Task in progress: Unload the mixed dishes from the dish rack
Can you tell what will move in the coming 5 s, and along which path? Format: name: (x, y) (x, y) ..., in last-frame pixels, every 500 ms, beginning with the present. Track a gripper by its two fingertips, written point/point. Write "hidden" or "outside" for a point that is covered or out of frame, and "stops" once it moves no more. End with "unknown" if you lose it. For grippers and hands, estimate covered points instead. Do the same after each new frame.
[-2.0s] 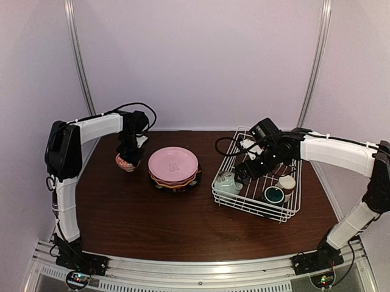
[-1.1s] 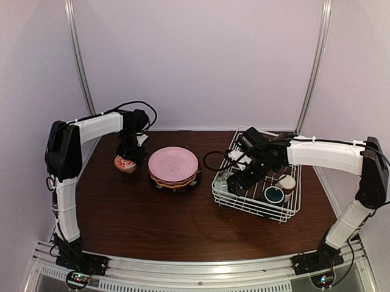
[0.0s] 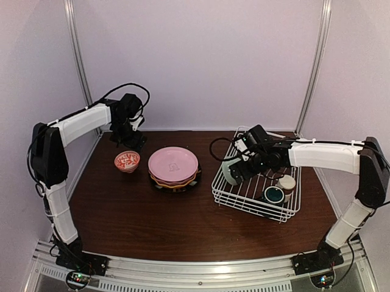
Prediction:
pale green bowl: (232, 171) (232, 169) (231, 169) (229, 168) (229, 168) (230, 167) (232, 166) (239, 162) (246, 158) (249, 155) (246, 155)
left gripper: (114, 142)/(140, 151) (115, 142)/(141, 150) (115, 142)/(141, 150) (116, 143)/(143, 150) (116, 143)/(143, 150) (117, 143)/(143, 151) (117, 144)/(143, 151) (119, 142)/(143, 149) (140, 126)/(150, 131) (159, 120)/(173, 132) (186, 123)/(197, 143)
right gripper: (229, 168)/(236, 183) (224, 170)/(232, 186) (225, 170)/(230, 186) (223, 167)/(226, 184) (223, 167)/(225, 183) (224, 166)/(225, 182) (226, 165)/(226, 181) (233, 161)/(233, 176) (240, 156)/(239, 170) (243, 154)/(241, 163) (243, 153)/(240, 160)

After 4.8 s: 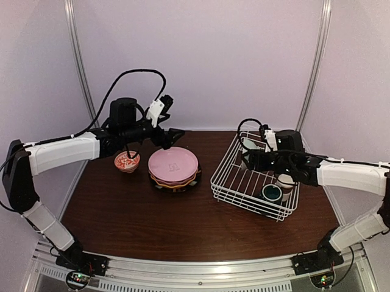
pale green bowl: (250, 153) (242, 156) (236, 160) (233, 164) (232, 167) (219, 147) (175, 129) (132, 130) (127, 146) (128, 154) (129, 157)
left gripper: (169, 116)/(185, 132) (204, 130)/(210, 154) (223, 142)/(224, 154) (232, 149)/(230, 155) (233, 152)/(231, 156) (214, 134)/(211, 138) (165, 122)/(163, 126) (122, 128)/(121, 132) (117, 147)/(116, 150) (119, 154)/(117, 157) (122, 154)/(118, 159)
right gripper: (244, 153)/(243, 160) (241, 153)/(237, 160) (238, 155)/(233, 162) (237, 154)/(233, 162) (237, 151)/(234, 159) (249, 133)/(244, 139) (257, 129)/(251, 133) (257, 132)/(251, 136) (255, 133)/(249, 138) stops

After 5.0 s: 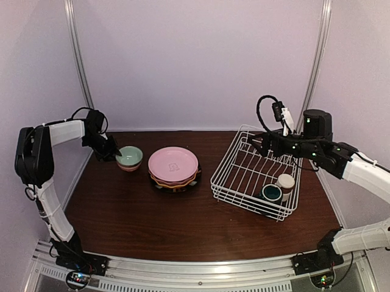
dark green mug: (269, 197) (269, 197) (269, 197) (269, 197) (269, 197) (266, 198) (264, 198) (263, 198) (259, 193) (254, 181) (252, 156)
left gripper: (122, 155)/(119, 159) (120, 146)/(106, 161) (120, 138)/(100, 152) (121, 135)/(100, 150) (121, 134)/(99, 149) (121, 134)/(99, 148) (121, 133)/(99, 147) (122, 131)/(100, 144) (121, 122)/(104, 132) (129, 115)/(121, 122) (158, 125)/(152, 135)
right gripper: (253, 134)/(247, 140) (256, 137)/(249, 144) (263, 165)/(268, 171) (264, 182)/(274, 191) (263, 192)/(273, 201) (259, 191)/(268, 201) (255, 190)/(264, 201) (254, 190)/(264, 201) (252, 183)/(261, 194) (250, 171)/(258, 181) (252, 144)/(257, 153)

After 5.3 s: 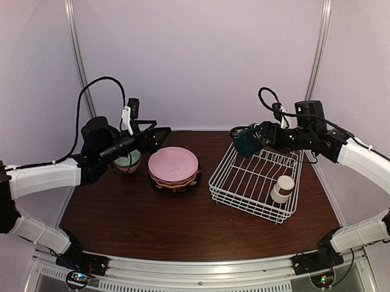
dark green mug: (247, 142) (235, 116) (223, 114) (216, 114) (204, 117) (181, 125) (152, 162) (124, 199) (123, 209) stops
left gripper: (156, 123)/(171, 130) (181, 123)/(194, 139) (208, 122)/(217, 139) (213, 123)/(221, 130) (204, 128)/(208, 133) (178, 134)/(181, 140) (152, 167)/(155, 172) (125, 200)/(129, 203) (124, 207)/(129, 209) (119, 199)/(138, 205) (112, 188)/(143, 198)
right gripper: (249, 130)/(253, 137) (241, 108)/(244, 116) (231, 106)/(234, 113) (226, 107)/(227, 112) (228, 111)/(228, 115) (232, 120)/(231, 124) (242, 139)/(246, 145) (251, 158)/(261, 166) (259, 166)/(270, 174) (263, 172)/(275, 180) (268, 177)/(280, 183)

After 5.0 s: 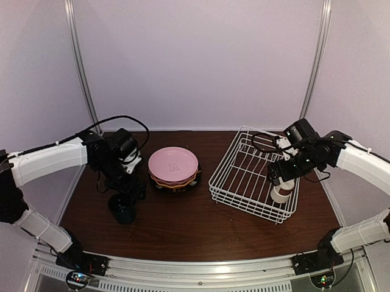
white cup with brown band: (283, 189) (283, 189) (282, 190) (279, 192) (268, 176) (250, 141) (228, 125) (214, 127) (208, 127) (190, 144) (163, 186)
left gripper: (112, 189)/(143, 199) (122, 185)/(144, 191) (130, 179)/(145, 185) (136, 171)/(145, 178) (145, 155)/(156, 158) (174, 147)/(191, 158) (191, 134)/(204, 148) (200, 125)/(209, 134) (200, 131)/(204, 135) (185, 147)/(188, 150) (161, 184)/(162, 190)
right gripper: (268, 176)/(280, 183) (273, 180)/(289, 181) (274, 184)/(291, 183) (273, 187)/(289, 186) (263, 169)/(277, 173) (248, 132)/(258, 135) (229, 116)/(236, 118) (218, 119)/(223, 120) (216, 121)/(220, 122) (222, 127)/(225, 130) (225, 136)/(229, 138)

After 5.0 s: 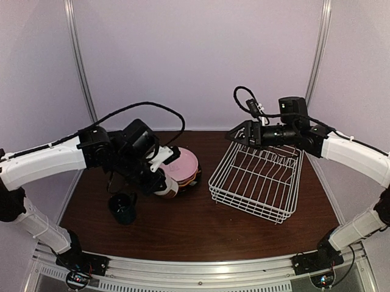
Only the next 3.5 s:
white cup with brown band: (164, 185) (149, 201) (147, 207) stops
left gripper: (162, 183)/(163, 189) (150, 204)/(148, 209) (150, 210)/(146, 214) (152, 215)/(147, 218) (145, 194)/(165, 206) (167, 146)/(178, 146) (166, 136)/(175, 136) (163, 134)/(172, 135)
right gripper: (225, 136)/(229, 137) (225, 136)/(230, 138) (226, 136)/(230, 138) (226, 136)/(230, 138) (227, 136)/(231, 138) (229, 134)/(233, 137) (228, 137)/(235, 141) (227, 139)/(236, 144)

